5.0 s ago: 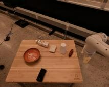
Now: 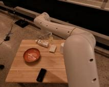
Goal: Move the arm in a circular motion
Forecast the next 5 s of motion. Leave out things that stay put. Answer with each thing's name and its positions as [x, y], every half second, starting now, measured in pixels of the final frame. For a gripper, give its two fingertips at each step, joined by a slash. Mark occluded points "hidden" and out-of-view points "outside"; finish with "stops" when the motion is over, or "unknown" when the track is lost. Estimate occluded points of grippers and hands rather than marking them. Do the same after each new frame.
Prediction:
robot's right gripper: [52, 44]/[47, 39] [52, 47]/[47, 40] [53, 51]/[48, 44] [51, 54]/[45, 47] [50, 55]/[44, 49] [52, 56]/[46, 49] [56, 57]/[50, 49] [59, 56]/[53, 48] [63, 55]/[58, 48] [68, 55]/[63, 47] [72, 52]/[68, 45]

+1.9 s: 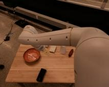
robot's right gripper: [49, 55]/[43, 48] [52, 56]/[46, 49] [55, 56]/[49, 49] [59, 56]/[53, 48] [62, 56]/[57, 48] [67, 55]/[62, 47] [71, 53]/[67, 46] [71, 50]/[66, 43] [63, 49]/[58, 43] [53, 52]/[47, 47] [52, 58]/[45, 54]

